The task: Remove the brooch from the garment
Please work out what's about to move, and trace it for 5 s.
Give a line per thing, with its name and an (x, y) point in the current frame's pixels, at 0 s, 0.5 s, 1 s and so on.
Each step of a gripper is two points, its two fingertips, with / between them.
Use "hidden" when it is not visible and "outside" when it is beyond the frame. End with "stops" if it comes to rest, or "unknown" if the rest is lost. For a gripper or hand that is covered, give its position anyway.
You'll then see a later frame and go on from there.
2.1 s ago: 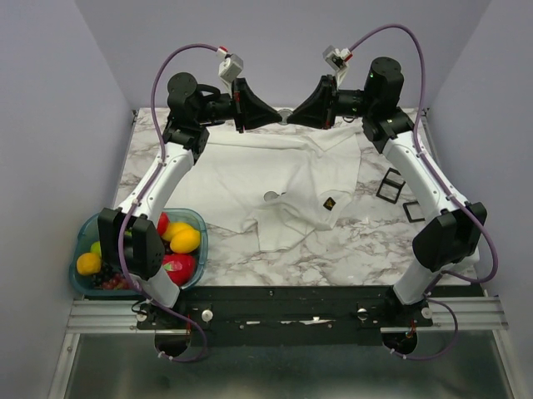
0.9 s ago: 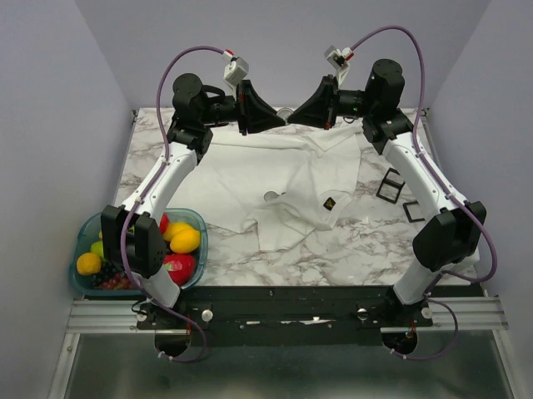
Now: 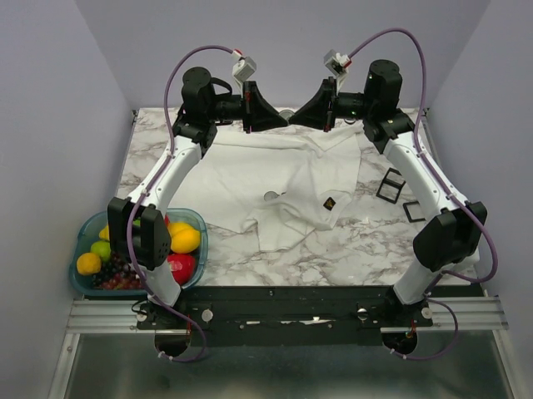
round silver brooch: (286, 116) (286, 116) (286, 114) (288, 108) (281, 112) (306, 138) (363, 176) hidden hidden hidden hidden
robot's left gripper: (288, 121)/(288, 121) (288, 120)/(288, 120) (289, 117)/(289, 117) (292, 110)/(292, 111) (265, 116)/(271, 136) (254, 143)/(263, 161) (252, 145)/(263, 165) (255, 144)/(266, 164) (257, 142)/(268, 162) stops
robot's right gripper: (288, 120)/(288, 120) (288, 120)/(288, 120) (289, 118)/(289, 118) (291, 112)/(291, 112) (286, 113)/(286, 113) (307, 140)/(307, 140) (374, 182)/(374, 182) (394, 185)/(394, 185) (415, 205)/(415, 205) (421, 202)/(421, 202) (421, 203)/(421, 203)

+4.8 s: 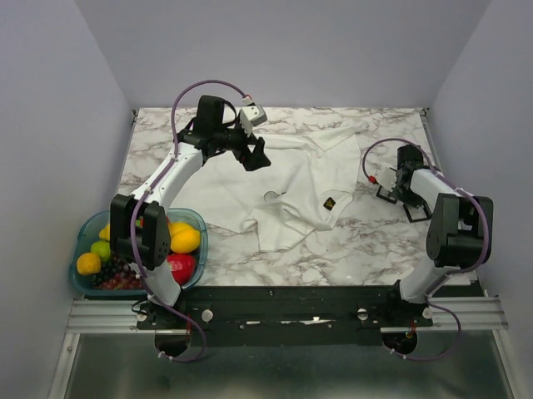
robot's right gripper: (420, 203)/(420, 203) (422, 202)/(422, 202) (423, 202)/(423, 202) (424, 203)/(424, 203) (424, 206)/(424, 206) (425, 206)/(425, 206) (426, 208)/(426, 208) (425, 209)/(425, 209) (426, 210)/(427, 208) (425, 216)/(427, 211) (422, 218)/(425, 212)

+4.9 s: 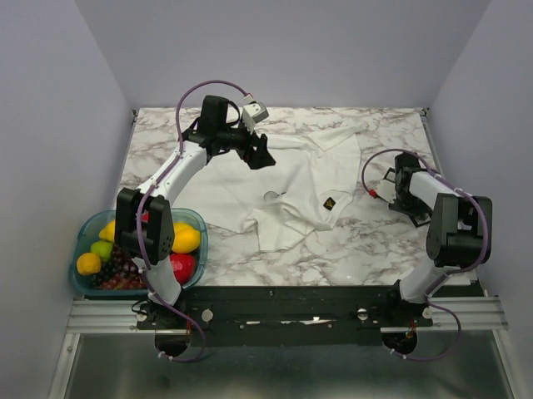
round silver brooch: (271, 197) (271, 197) (271, 197) (271, 197) (271, 197) (271, 197) (271, 194) (274, 174) (277, 156) stops
robot's left gripper: (264, 145)/(275, 162) (262, 154)/(271, 172) (256, 183)/(261, 194) (260, 194)/(263, 201) (268, 192)/(269, 195) (268, 195)/(268, 195) (267, 193)/(267, 193) (270, 170)/(270, 170) (273, 156)/(273, 156) stops
robot's right gripper: (424, 219)/(426, 213) (388, 196)/(391, 189) (329, 159)/(331, 155) (318, 162)/(319, 159) (317, 166)/(318, 163) (315, 168)/(316, 165) (314, 169)/(316, 165) (296, 153)/(297, 148) (285, 157)/(286, 151) (279, 160)/(280, 155) (279, 158)/(280, 155)

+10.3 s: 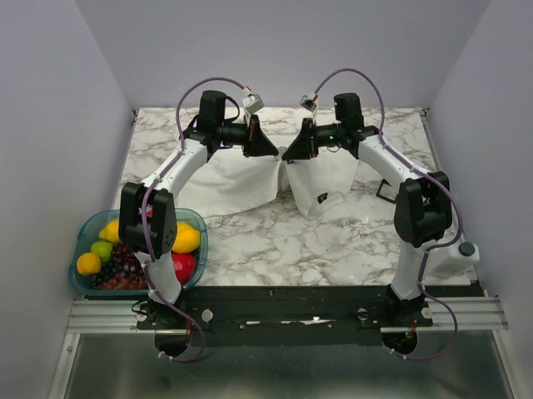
robot's right gripper: (282, 158)/(283, 156) (279, 159)/(279, 158) (275, 156)/(275, 157) (276, 157)/(279, 157) (297, 142)/(299, 136) (285, 155)/(285, 151) (284, 153)/(284, 151) stops

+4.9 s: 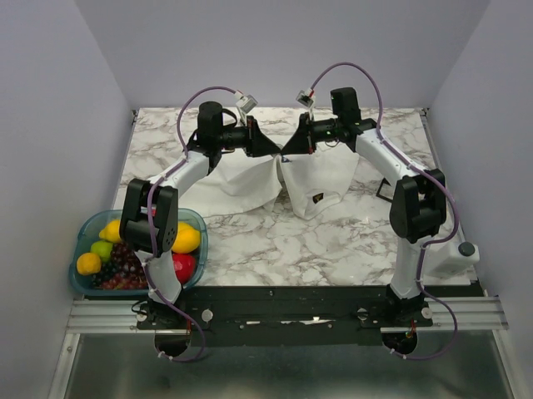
round silver brooch: (278, 150) (278, 150) (277, 150) (277, 150) (278, 152) (280, 155) hidden hidden (294, 106) (290, 110) (289, 113)
robot's left gripper: (279, 147)/(280, 149) (278, 147)/(280, 150) (278, 150)/(279, 152) (278, 151)/(279, 151) (274, 149)/(279, 153) (259, 147)/(267, 157) (254, 149)/(263, 157) (253, 152)/(262, 159) (258, 116)/(268, 125) (275, 108)/(284, 120) (281, 110)/(287, 118)
robot's right gripper: (281, 152)/(281, 152) (281, 154)/(281, 154) (280, 153)/(280, 153) (280, 153)/(280, 153) (280, 153)/(280, 153) (283, 147)/(283, 147) (284, 158)/(284, 158) (292, 119)/(292, 119) (299, 108)/(299, 108) (294, 114)/(294, 114) (294, 117)/(294, 117)

